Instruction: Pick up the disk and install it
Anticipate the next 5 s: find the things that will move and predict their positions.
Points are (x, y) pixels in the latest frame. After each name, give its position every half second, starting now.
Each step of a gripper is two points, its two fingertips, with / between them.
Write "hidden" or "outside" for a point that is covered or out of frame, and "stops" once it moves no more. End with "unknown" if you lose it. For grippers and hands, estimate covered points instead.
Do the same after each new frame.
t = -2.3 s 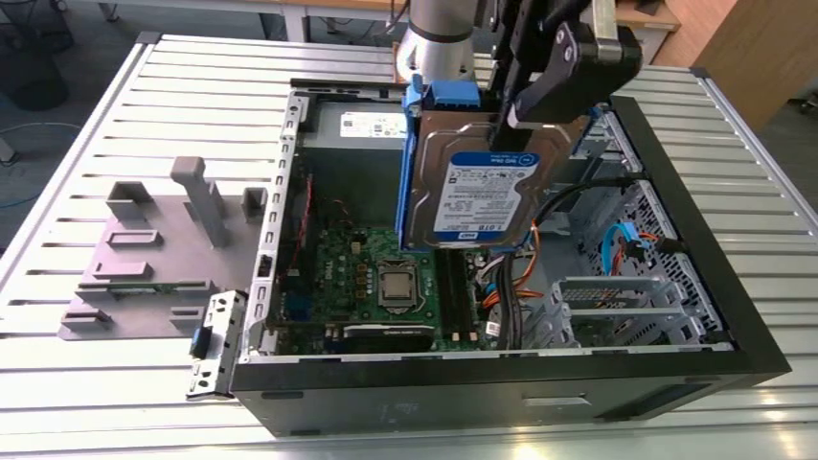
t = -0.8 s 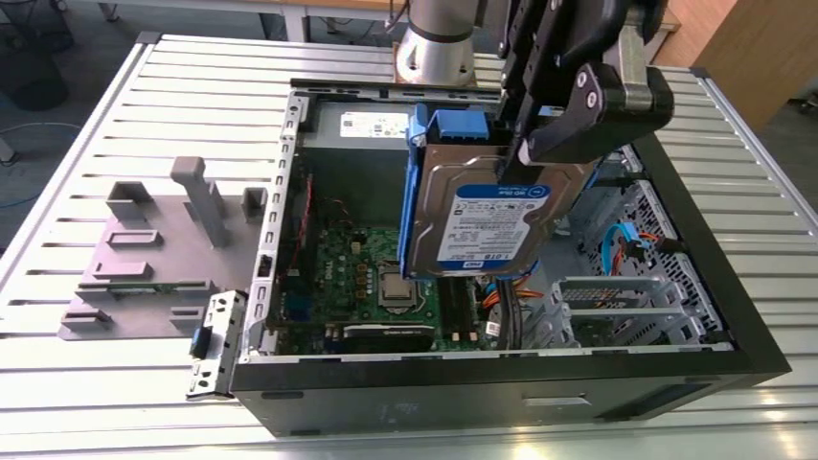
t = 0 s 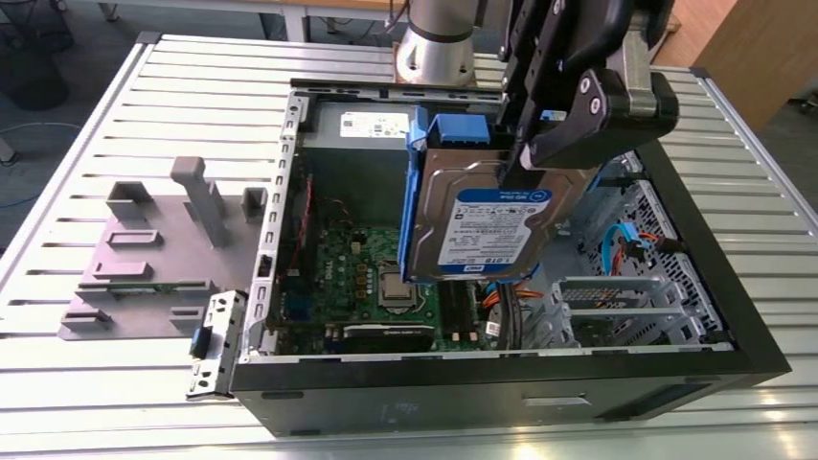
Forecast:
hard drive in blue caddy: (500, 203) (504, 204) (508, 204) (509, 204) (510, 205) (515, 205) (520, 205) (525, 206) stops
black robot gripper: (519, 187)/(515, 169) (524, 188)/(520, 170) (527, 188)/(523, 170) (528, 188)/(524, 170) (529, 188)/(525, 170) (534, 188)/(530, 170) (540, 189)/(535, 171) (546, 189)/(541, 171) (549, 189)/(544, 171) stops

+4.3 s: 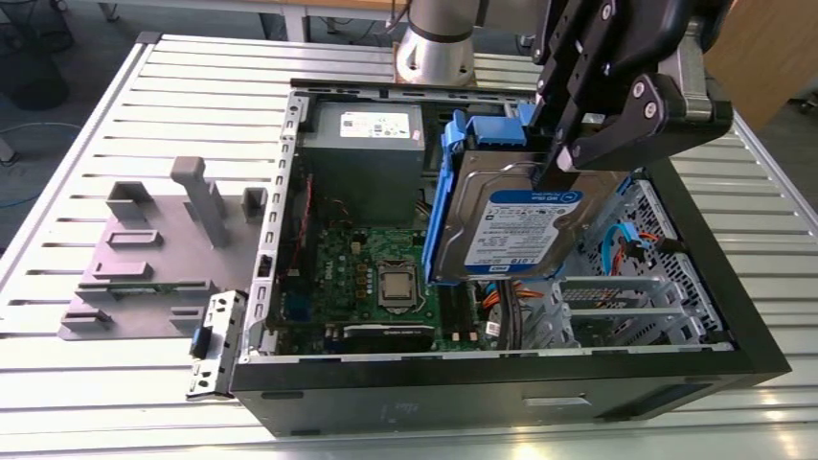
hard drive in blue caddy: (529, 206) (531, 206) (533, 206) (533, 206) (534, 206) (535, 206) (536, 206) (537, 206) (538, 206) (552, 206) (563, 206)
black robot gripper: (551, 189)/(546, 171) (552, 189)/(547, 171) (554, 189)/(549, 171) (555, 189)/(550, 171) (555, 189)/(550, 171) (557, 189)/(552, 171) (559, 189)/(554, 171) (560, 189)/(555, 171) (561, 189)/(556, 171) (576, 190)/(571, 172) (588, 190)/(583, 172)

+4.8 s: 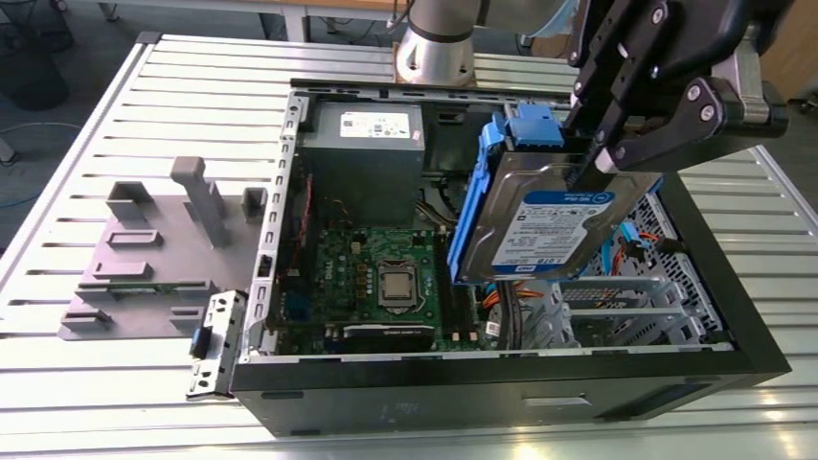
hard drive in blue caddy: (561, 206) (566, 206) (571, 207) (577, 207) (590, 207) (598, 207) (599, 207) (616, 207) (643, 207) stops
black robot gripper: (585, 190)/(580, 172) (591, 190)/(586, 172) (597, 190)/(591, 172) (603, 190)/(597, 172) (618, 191)/(612, 173) (628, 192)/(621, 174) (629, 192)/(622, 174) (648, 192)/(641, 174) (680, 193)/(672, 175) stops

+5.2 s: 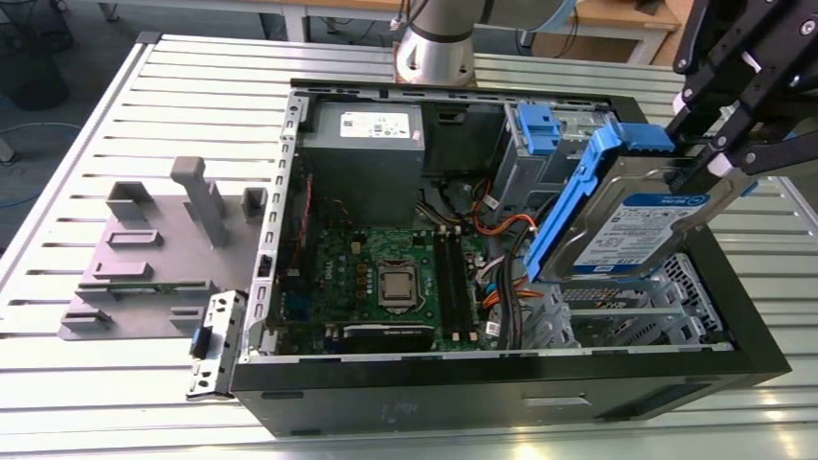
hard drive in blue caddy: (649, 207) (662, 208) (675, 208) (684, 208) (692, 209) (695, 213) (692, 222) (687, 228) stops
black robot gripper: (686, 193)/(679, 175) (702, 194)/(694, 176) (718, 194)/(710, 176) (728, 195)/(720, 177) (737, 197)/(729, 179) (741, 202)/(733, 184) (736, 211)/(728, 194) (731, 218)/(723, 200) (730, 221)/(722, 203) stops

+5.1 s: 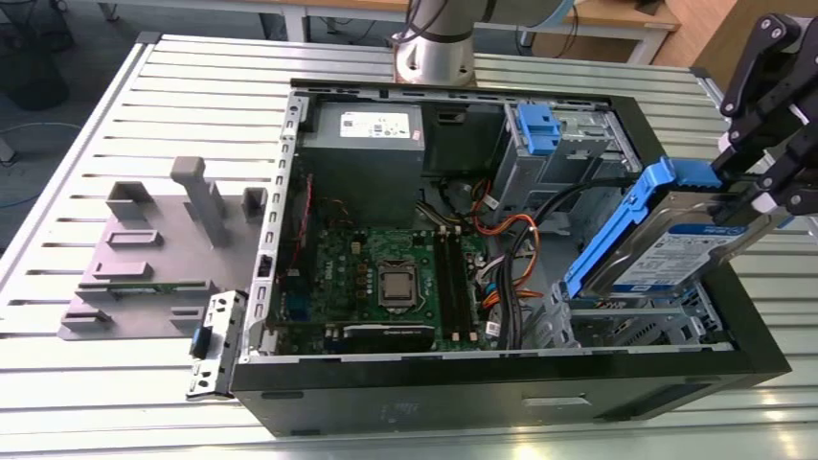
hard drive in blue caddy: (686, 234) (678, 241) (672, 248) (667, 254) (663, 260) (658, 265) (652, 271) (647, 275) (642, 280) (637, 286) (633, 290)
black robot gripper: (730, 225)/(722, 207) (719, 233)/(712, 215) (710, 240)/(703, 223) (704, 247)/(697, 229) (697, 254)/(690, 236) (689, 261)/(683, 243) (681, 267)/(675, 249) (674, 273)/(668, 256) (667, 280)/(661, 262) (660, 286)/(654, 268) (654, 291)/(649, 275)

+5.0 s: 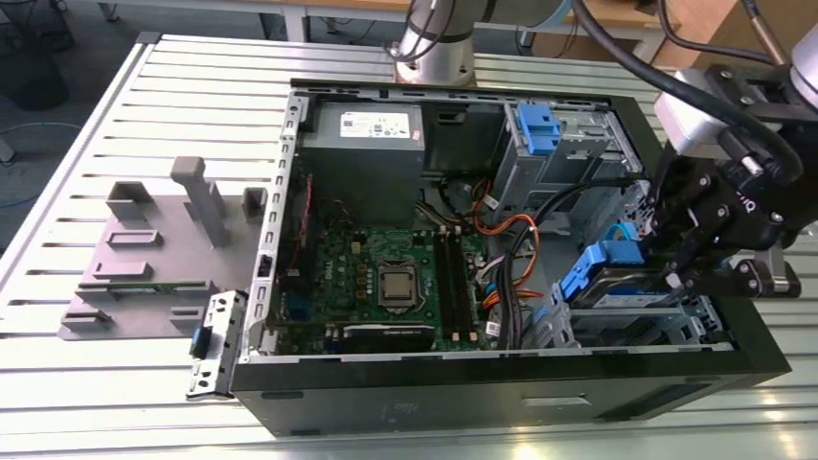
hard drive in blue caddy: (633, 290) (628, 295) (623, 300) (617, 306) (611, 312) (606, 317) stops
black robot gripper: (654, 291)/(649, 275) (648, 296)/(643, 280) (644, 300)/(638, 281) (642, 303)/(636, 274) (640, 306)/(633, 267) (639, 308)/(631, 262) (642, 305)/(634, 259) (645, 302)/(637, 255) (648, 299)/(638, 252) stops

